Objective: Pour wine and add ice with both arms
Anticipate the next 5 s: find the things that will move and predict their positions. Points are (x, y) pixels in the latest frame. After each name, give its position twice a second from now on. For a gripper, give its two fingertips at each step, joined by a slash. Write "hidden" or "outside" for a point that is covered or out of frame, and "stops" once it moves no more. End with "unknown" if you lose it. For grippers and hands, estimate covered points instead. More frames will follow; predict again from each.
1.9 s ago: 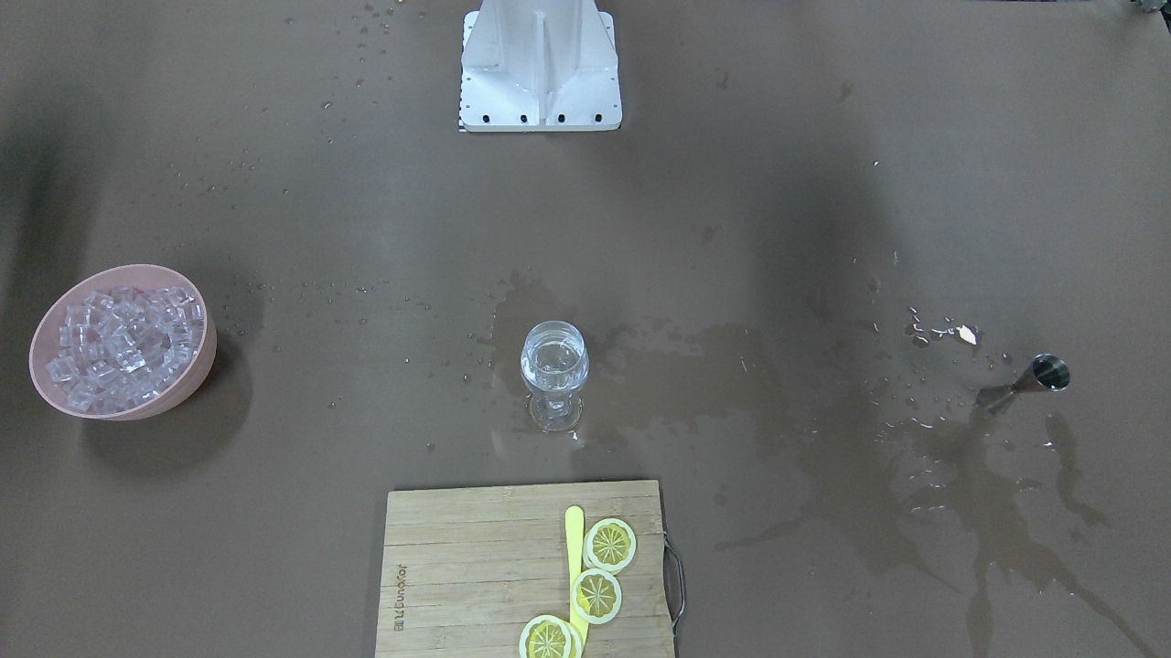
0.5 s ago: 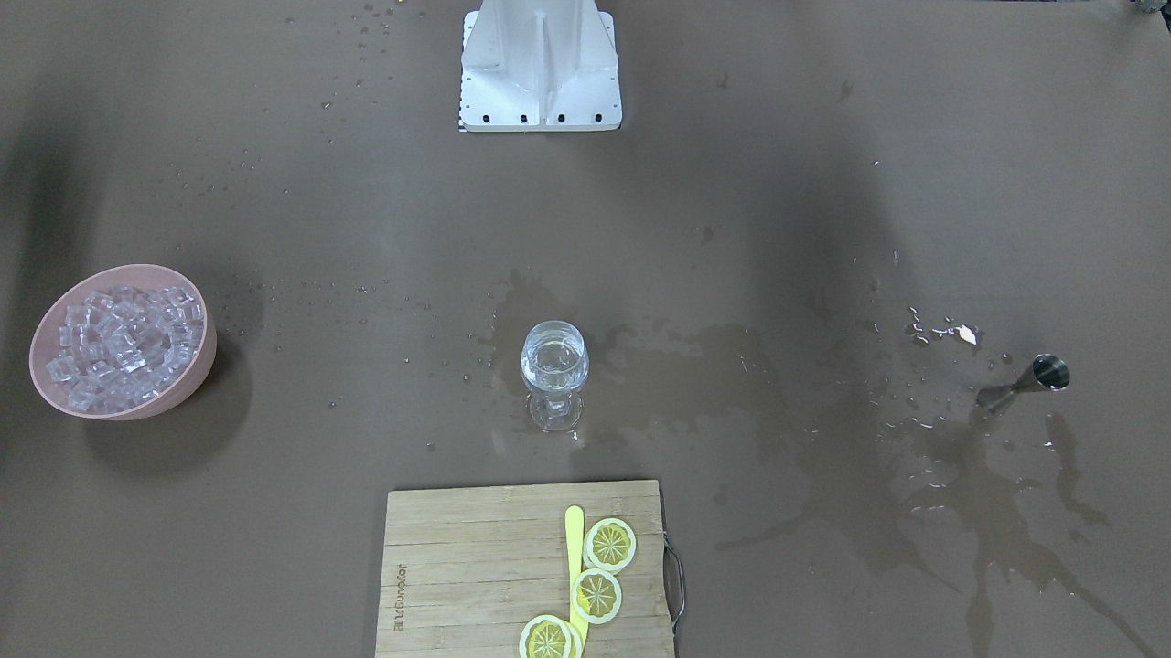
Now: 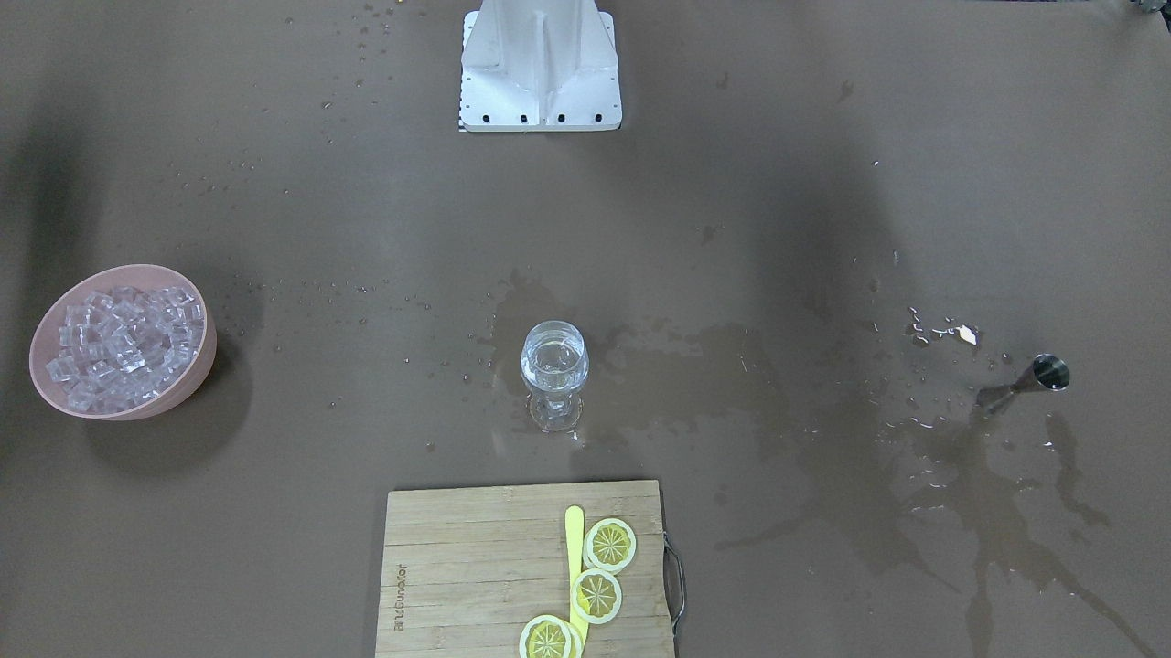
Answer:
robot's left gripper: outside outside outside outside outside/(1130, 330) (1168, 342)/(1103, 334) (1120, 355)/(1050, 344) (1105, 357)/(1034, 347) (1112, 363)/(1041, 355) (1109, 370)/(1041, 361) (1085, 373)/(1019, 364)
robot's right gripper: outside outside outside outside outside (31, 345)/outside (91, 352)/(5, 356) (111, 344)/(27, 347) (136, 337)/(58, 339) (153, 330)/(80, 329) (161, 329)/(91, 329)

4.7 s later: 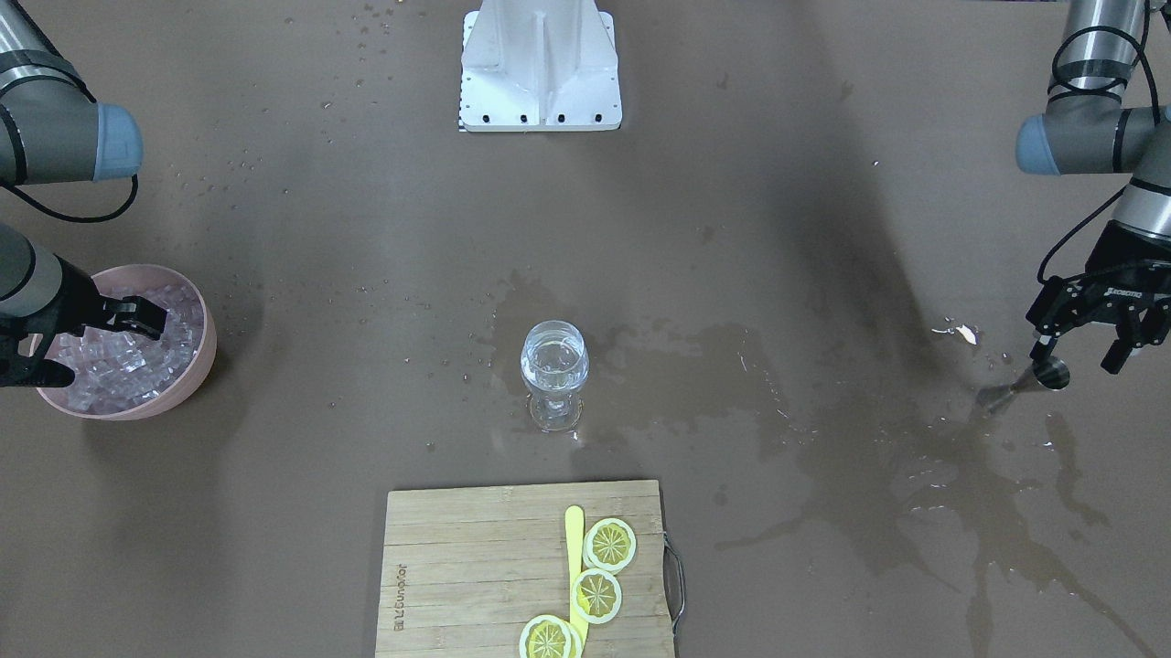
robot's left gripper: (1106, 372)/(1038, 362) (1078, 374)/(1012, 365) (1076, 378)/(1011, 369) (1074, 381)/(1009, 373) (1075, 390)/(1009, 382) (1072, 392)/(1008, 383) (1067, 392)/(1002, 383) (1062, 394)/(1001, 385) (1055, 393)/(995, 384) (1059, 393)/(999, 383) (1048, 393)/(988, 384)
robot's right gripper: (156, 329)/(84, 329) (161, 330)/(93, 330) (151, 336)/(101, 335) (146, 338)/(111, 337) (140, 343)/(112, 343) (129, 348)/(105, 348) (125, 350)/(103, 349) (125, 350)/(105, 350) (128, 349)/(108, 348) (118, 346)/(99, 345) (94, 352)/(73, 351)

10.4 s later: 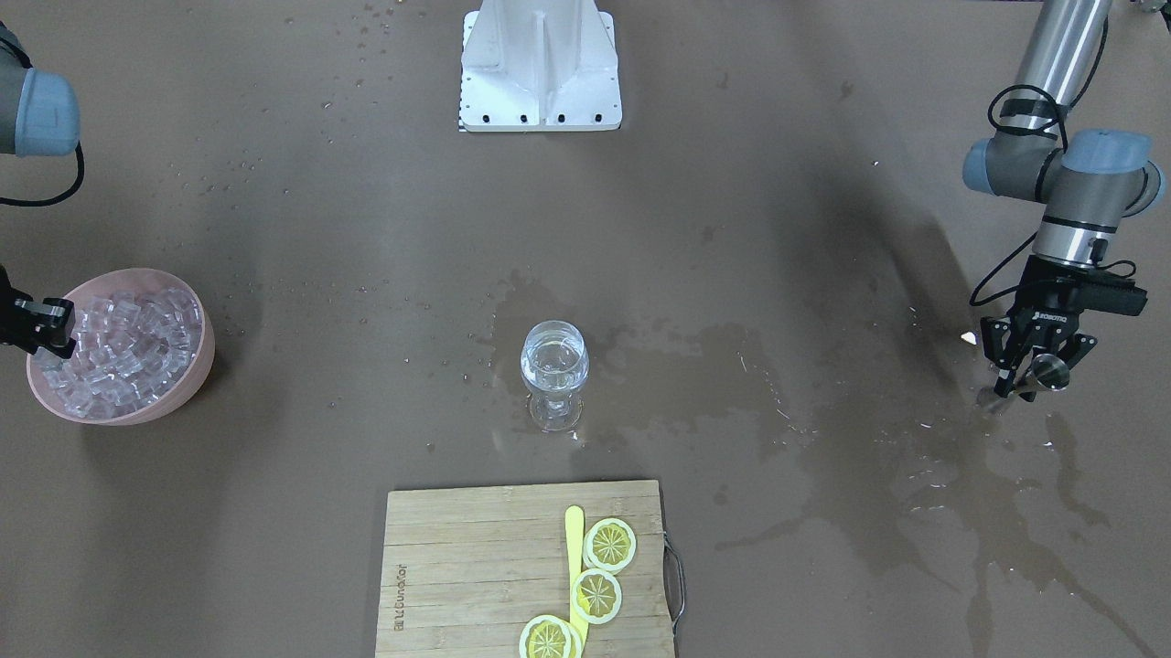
robot's left gripper: (1025, 401)/(1000, 397) (1025, 401)/(1001, 397) (1026, 400)/(1002, 396) (1026, 400)/(1004, 396) (1022, 400)/(1005, 398) (1021, 401)/(1005, 398) (1021, 400)/(1004, 397) (1022, 400)/(1005, 398) (1040, 402)/(1001, 396) stops

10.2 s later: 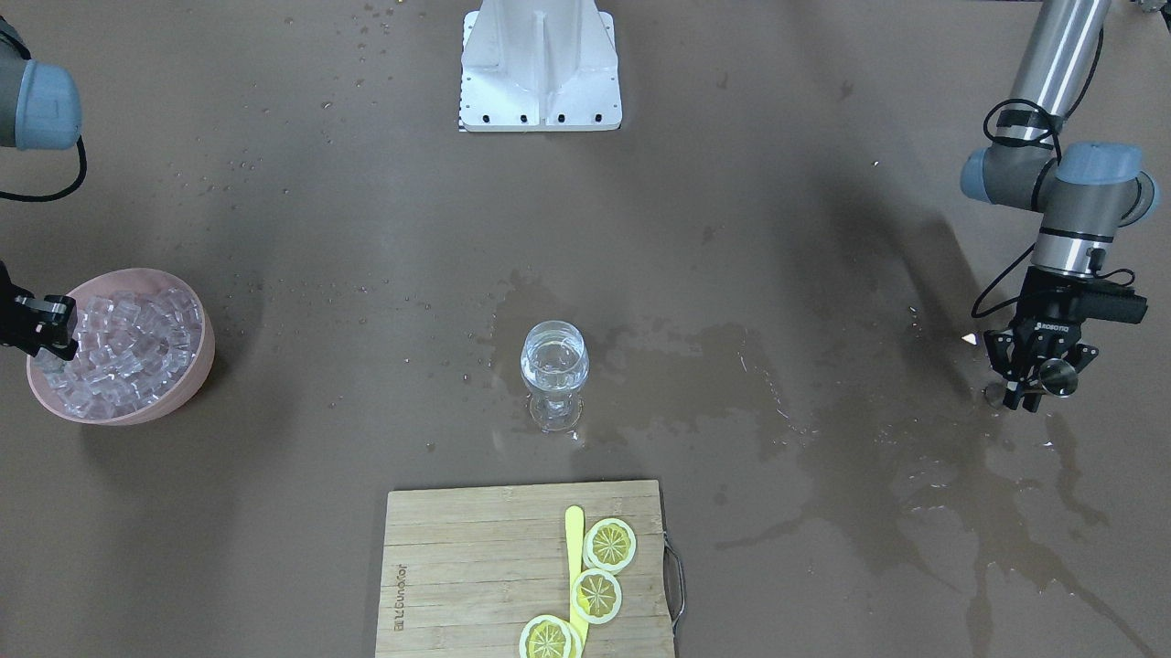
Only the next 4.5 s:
steel jigger: (1028, 386) (1020, 386) (994, 401) (957, 416) (919, 401) (859, 372) (800, 344) (745, 327) (692, 317) (650, 309)
clear ice cube: (48, 362) (45, 362) (35, 363) (22, 363) (17, 362) (21, 365) (24, 368) (35, 372) (49, 375) (60, 378)
robot's left gripper: (1027, 412)/(1011, 409) (1022, 411)/(1006, 409) (994, 426)/(977, 423) (950, 449)/(932, 444) (912, 433)/(895, 427) (841, 402)/(824, 394) (793, 369)/(774, 363) (729, 361)/(709, 355) (664, 344)/(644, 337) (651, 350)/(633, 343)
robot's right gripper: (74, 353)/(53, 353) (73, 353)/(51, 353) (66, 354)/(44, 354) (51, 356)/(29, 356) (46, 354)/(25, 354) (49, 356)/(28, 356) (56, 361)/(34, 361) (61, 365)/(39, 365) (74, 368)/(51, 369) (95, 373)/(72, 374)

